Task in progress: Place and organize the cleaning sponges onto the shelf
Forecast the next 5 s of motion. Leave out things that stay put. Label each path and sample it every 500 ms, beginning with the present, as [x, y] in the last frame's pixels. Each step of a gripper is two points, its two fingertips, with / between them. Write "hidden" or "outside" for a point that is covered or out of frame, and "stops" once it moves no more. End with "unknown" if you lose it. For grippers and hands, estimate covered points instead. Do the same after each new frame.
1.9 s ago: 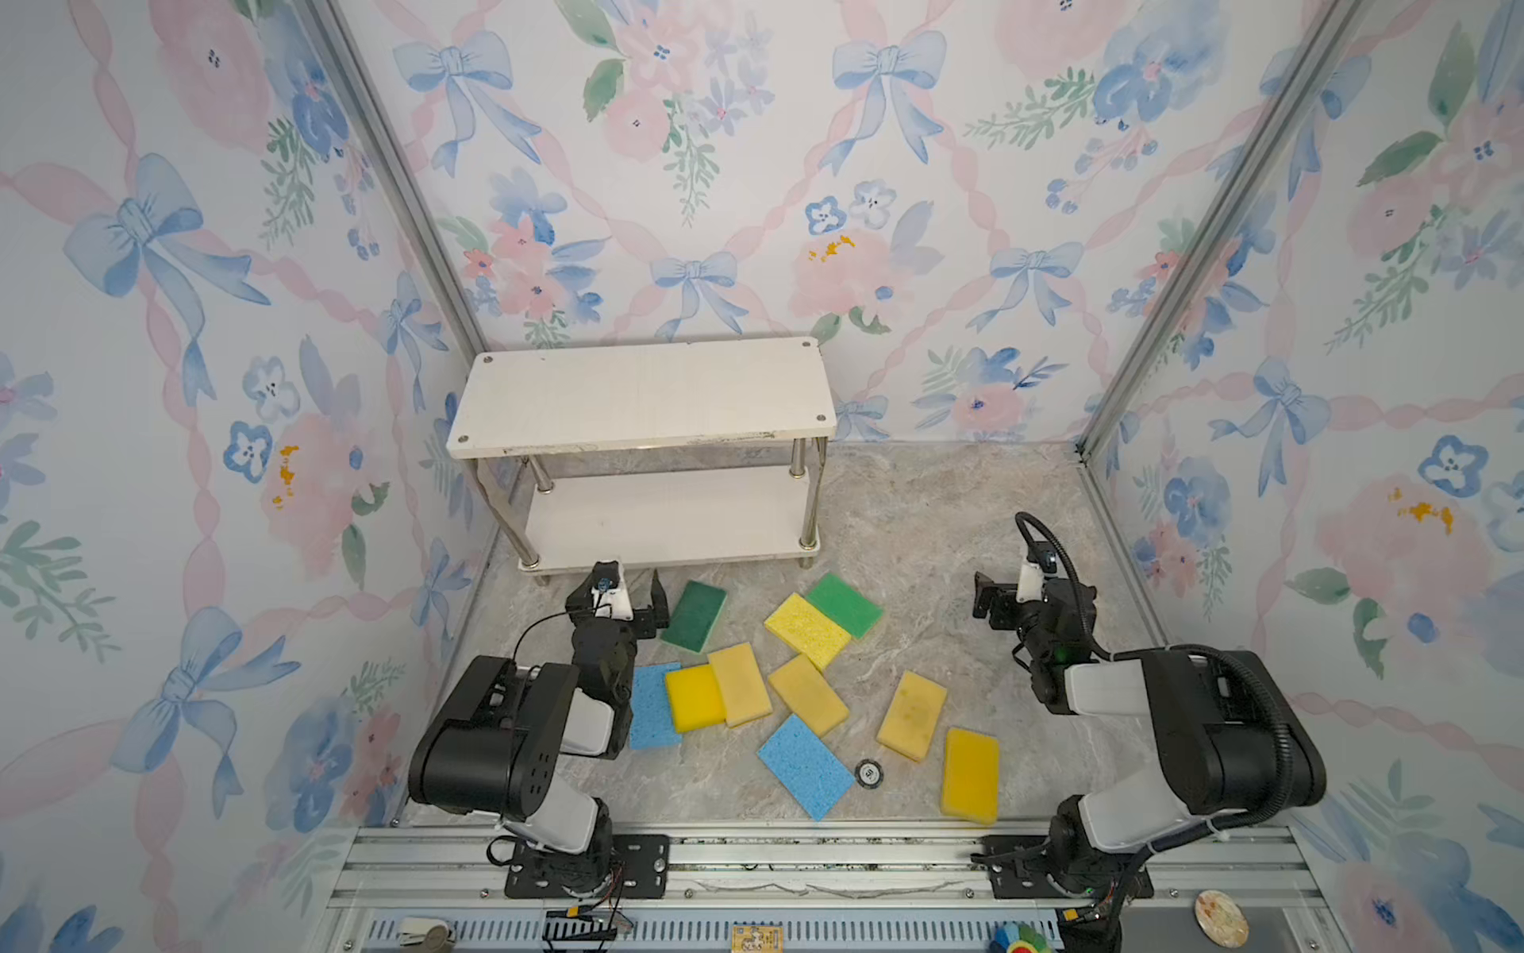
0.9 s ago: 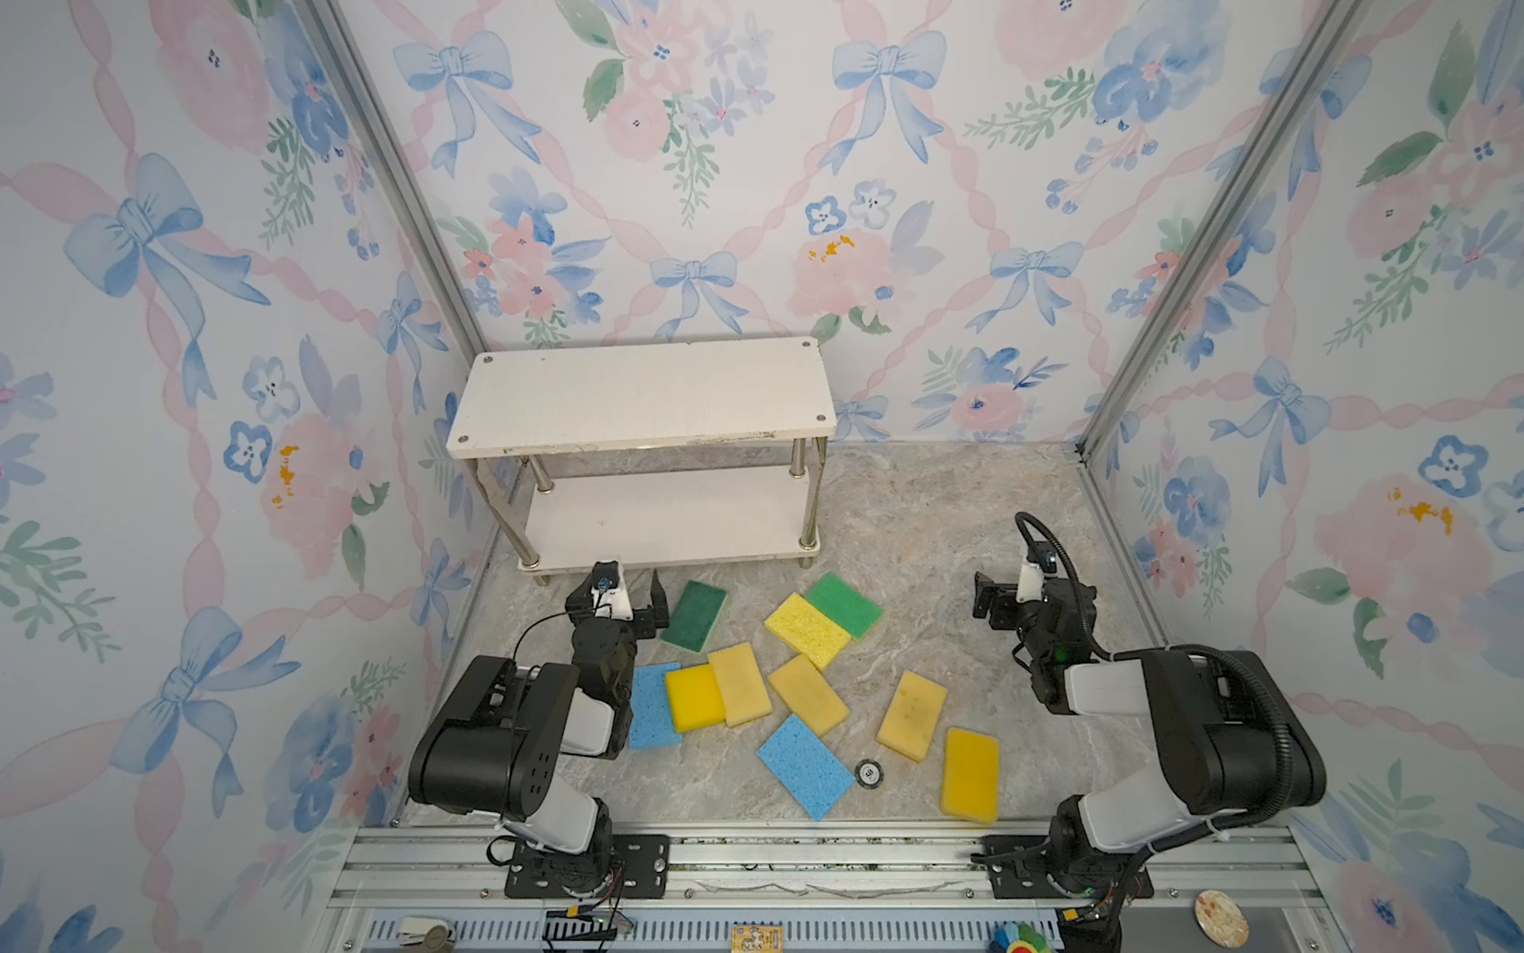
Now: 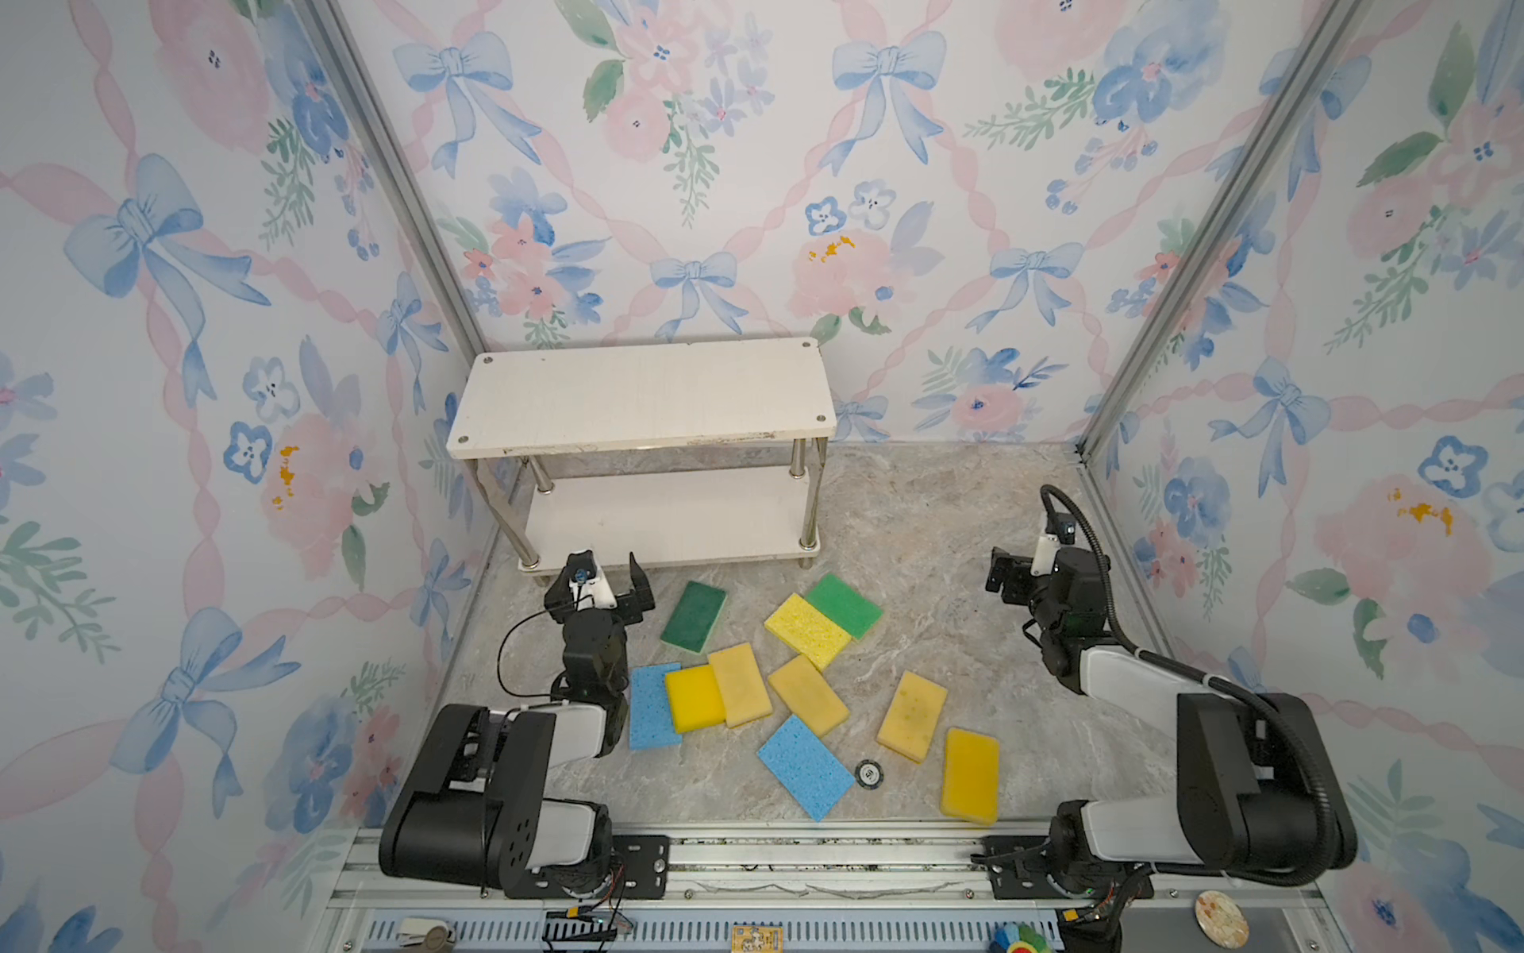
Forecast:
white two-tier shelf: [655, 453] [655, 453] [655, 453] [655, 453] [655, 453] [676, 454] [717, 455] [811, 457] [838, 457] stops
robot's left gripper: [569, 568]/[633, 556] [554, 554]/[609, 525] [599, 579]/[649, 560] [606, 583]/[655, 564] [603, 579]/[654, 560] [603, 580]/[654, 561] [602, 577]/[653, 558] [592, 577]/[644, 556] [583, 579]/[634, 549] [591, 561]/[639, 529] [638, 592]/[678, 567]
robot's right gripper: [993, 552]/[1051, 558] [953, 464]/[996, 481] [833, 437]/[859, 453] [801, 396]/[820, 421] [801, 388]/[810, 406] [813, 396]/[816, 406] [878, 397]/[881, 407] [991, 414]/[991, 425] [1021, 400]/[1025, 432] [1082, 419]/[1095, 450] [971, 571]/[1007, 582]

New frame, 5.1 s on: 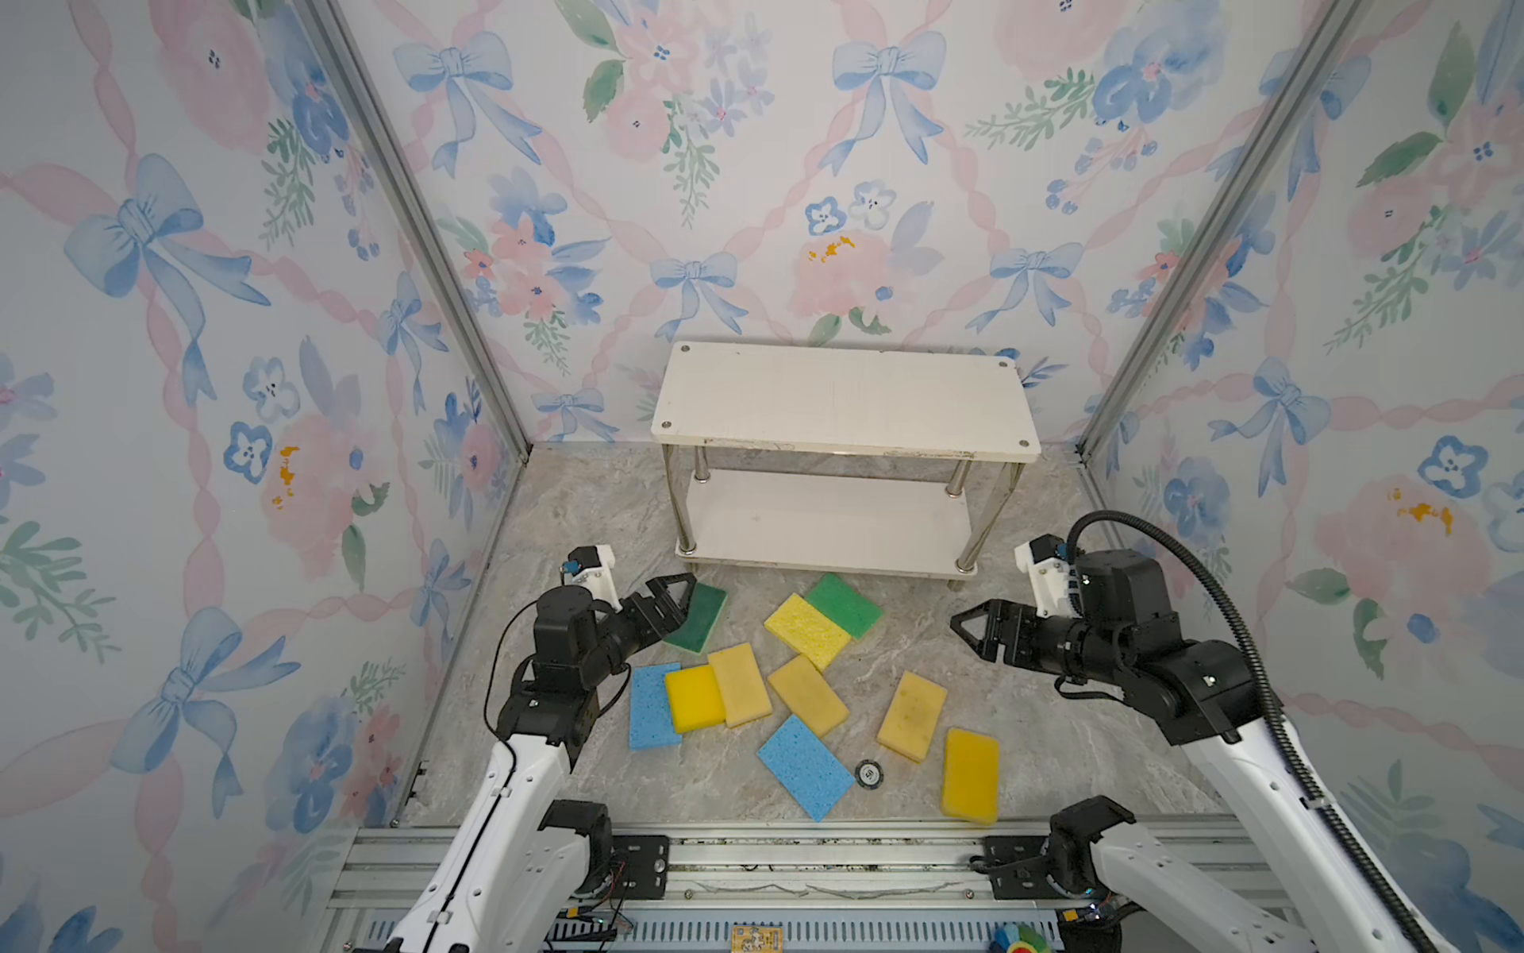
bright yellow sponge: [969, 774] [969, 774] [969, 774] [969, 774] [969, 774] [977, 777] [965, 750] [902, 679] [849, 667] [827, 664] [826, 662]
robot's left gripper: [653, 600]/[692, 578] [684, 661]/[722, 637] [694, 683]/[729, 658] [699, 680]/[735, 655] [701, 675]/[737, 650] [671, 629]/[706, 600] [700, 633]/[736, 610] [758, 666]/[791, 662] [766, 674]/[798, 674] [796, 691]/[826, 692] [805, 676]/[828, 676]
robot's right gripper: [952, 621]/[992, 629] [924, 686]/[984, 694] [938, 715]/[1003, 727] [944, 750]/[1010, 765] [944, 765]/[1002, 779] [951, 770]/[997, 781] [949, 748]/[990, 758] [866, 667]/[904, 672] [805, 660]/[841, 662] stops

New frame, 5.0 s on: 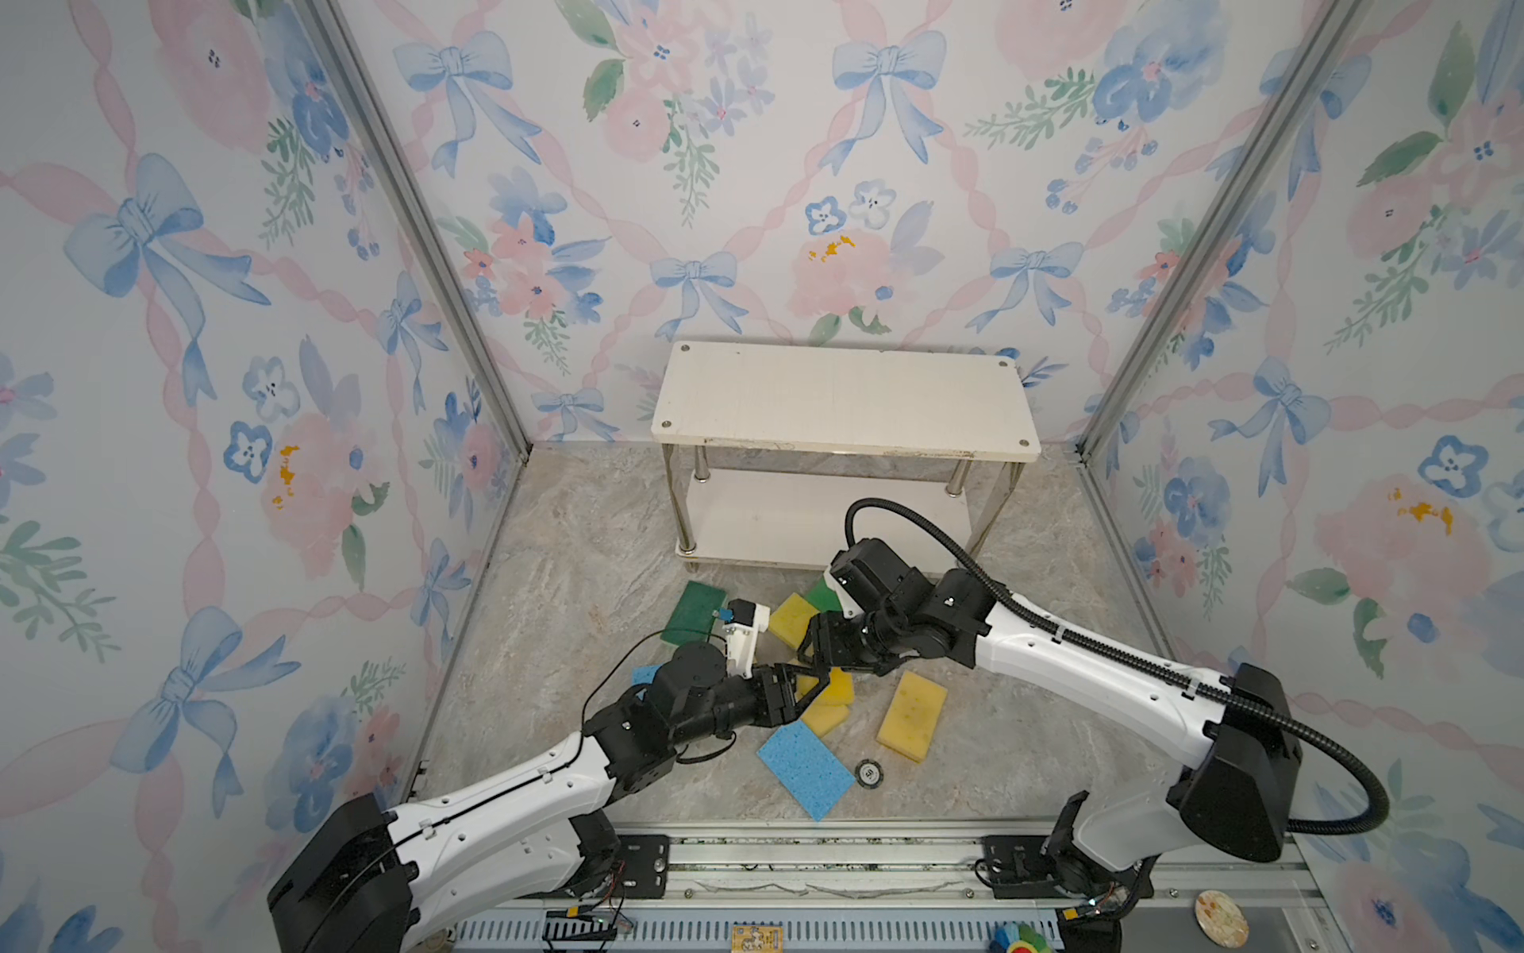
bright yellow sponge: [826, 662] [822, 653] [791, 622] [775, 609] [771, 605] [771, 601] [770, 598] [764, 589] [740, 555] [725, 521] [717, 519]
robot's left gripper: [804, 677]/[827, 677] [816, 667]/[822, 667] [793, 645]/[797, 643] [782, 628]/[784, 626] [780, 624]/[782, 622] [780, 625]/[782, 622] [768, 629]/[779, 617] [690, 626]/[713, 616] [672, 648]/[698, 636] [666, 655]/[693, 643] [663, 659]/[691, 645]
robot's right gripper: [799, 657]/[834, 659] [794, 646]/[835, 648] [837, 604]/[886, 606] [820, 628]/[857, 639] [795, 627]/[817, 636] [796, 629]/[806, 633] [803, 629]/[805, 630] [784, 611]/[786, 613] [750, 578]/[752, 579] [733, 542]/[734, 544] [725, 539]/[729, 543]

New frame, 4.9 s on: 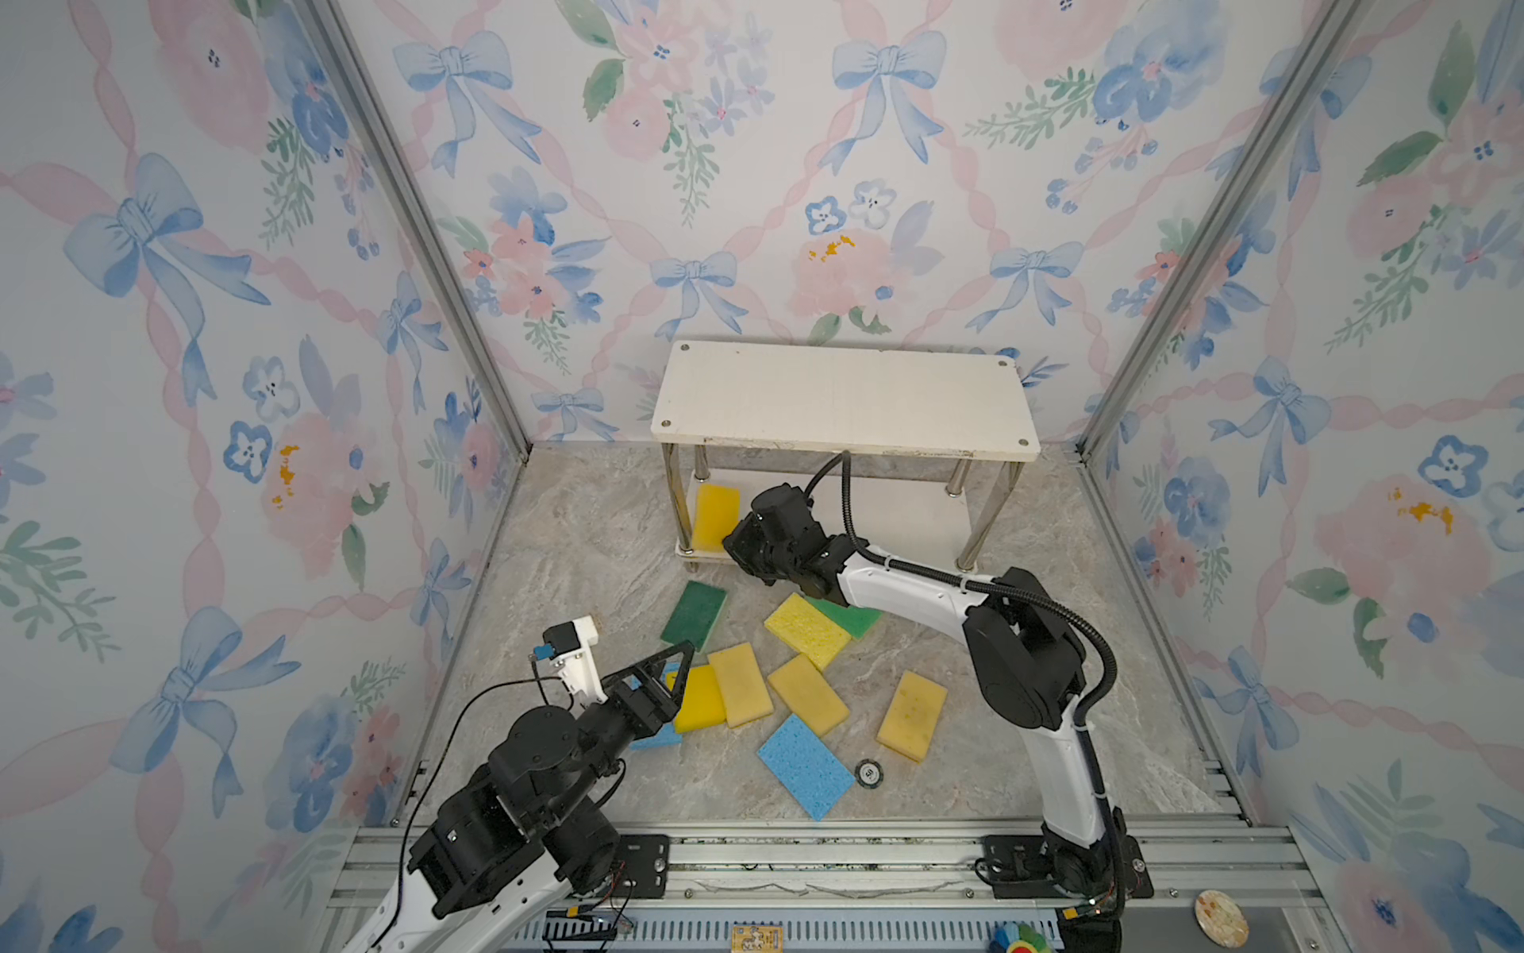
pale orange-yellow sponge: [912, 715] [912, 715] [912, 715] [912, 715] [912, 715] [912, 715] [910, 714] [904, 705] [828, 671] [788, 695] [778, 678]
robot's left gripper: [663, 658]/[692, 645] [660, 661]/[688, 648] [659, 661]/[688, 648] [663, 661]/[697, 645] [711, 676]/[750, 661] [760, 687]/[798, 676] [757, 684]/[793, 674] [756, 680]/[791, 669] [776, 678]/[803, 665] [776, 665]/[779, 663] [762, 646]/[764, 644]
robot's right gripper: [725, 539]/[728, 543] [727, 545]/[735, 554] [718, 534]/[736, 554] [747, 570]/[769, 587] [853, 655]/[904, 669] [933, 717]/[971, 738] [911, 715]/[937, 729] [920, 709]/[923, 710] [833, 674]/[835, 674] [791, 695]/[799, 692] [789, 695]/[818, 690]

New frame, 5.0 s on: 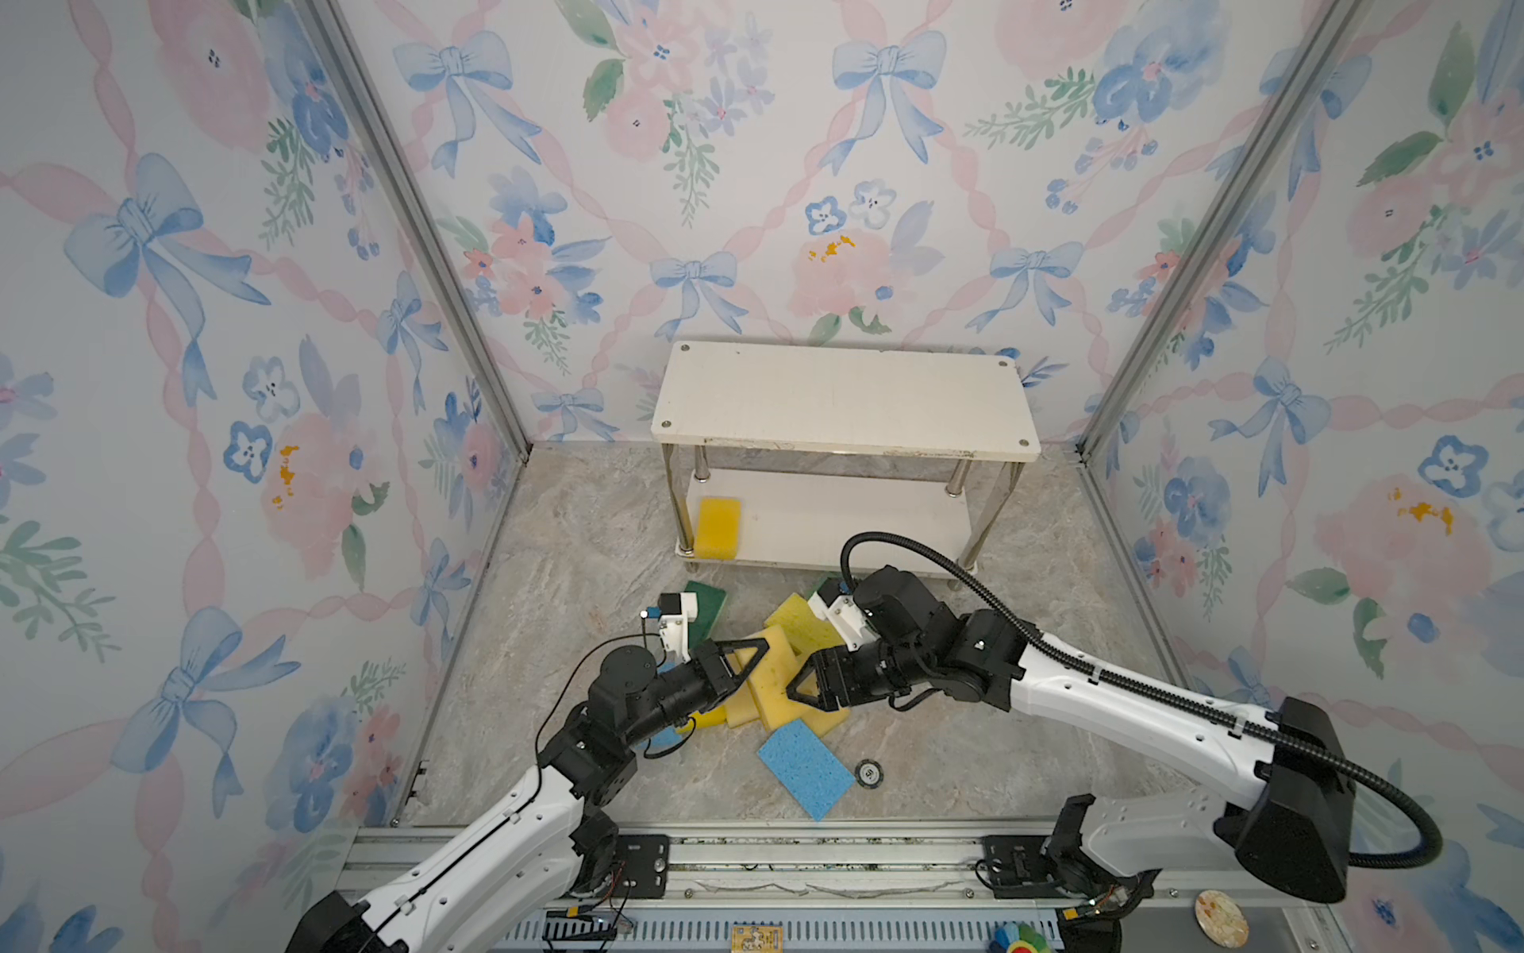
pale orange-yellow sponge: [779, 679] [773, 667] [771, 665] [771, 659] [781, 634] [793, 586] [788, 546] [774, 527] [764, 527] stops
robot's left gripper: [763, 648]/[766, 645] [759, 638]/[761, 636] [757, 637]/[759, 635] [756, 637]/[761, 631] [753, 651]/[771, 630] [703, 637]/[732, 620] [686, 645]/[721, 626] [675, 638]/[715, 620] [673, 639]/[714, 622] [673, 640]/[714, 623] [684, 648]/[722, 630]
robot's right gripper: [788, 695]/[817, 689] [788, 694]/[812, 691] [793, 694]/[804, 693] [802, 687]/[802, 687] [811, 664]/[812, 664] [815, 623]/[816, 623] [802, 571]/[803, 571] [786, 555]/[786, 555] [775, 552]/[778, 553] [765, 542]/[783, 554] [773, 563]/[794, 575]

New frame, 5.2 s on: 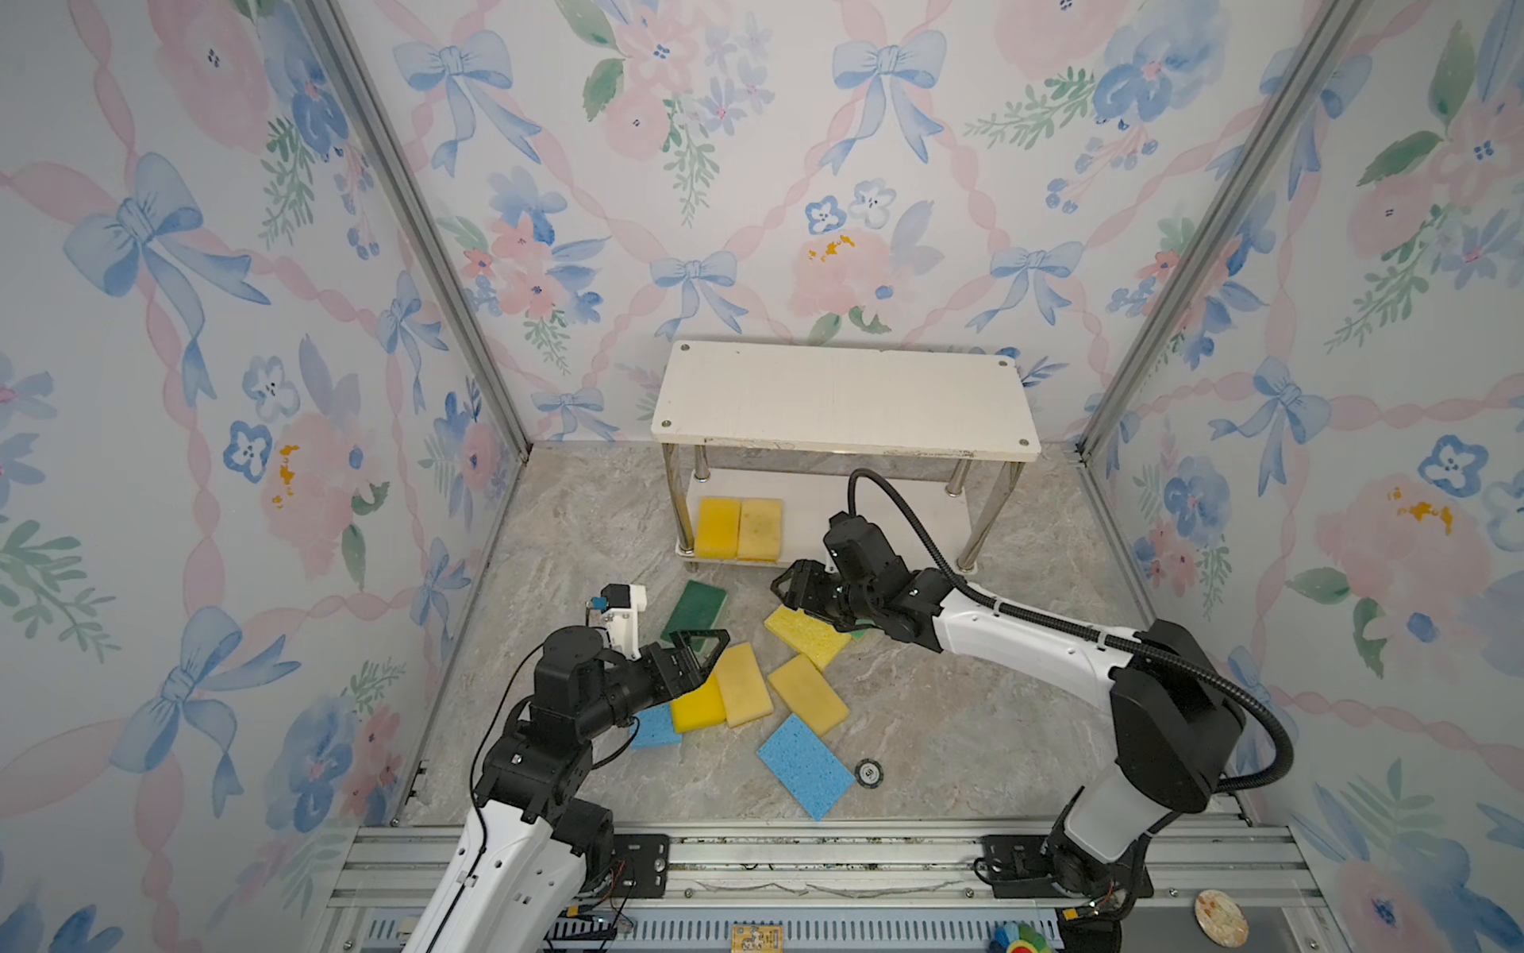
blue sponge: [807, 767] [807, 767] [807, 767] [804, 764] [800, 727] [795, 667] [791, 660] [781, 650] stops
robot's left gripper: [689, 652]/[726, 636] [696, 692]/[728, 670] [696, 694]/[728, 671] [695, 696]/[728, 672] [700, 686]/[731, 662] [747, 660]/[765, 648] [770, 647]/[775, 644] [765, 638]/[765, 637] stops
robot's right gripper: [774, 585]/[801, 596] [807, 716]/[839, 701] [817, 780]/[846, 760] [823, 778]/[830, 773] [830, 740]/[833, 738] [814, 686]/[816, 686] [810, 680]/[813, 680] [801, 672]/[826, 665] [805, 682]/[829, 675] [804, 678]/[818, 675] [808, 679]/[812, 678]

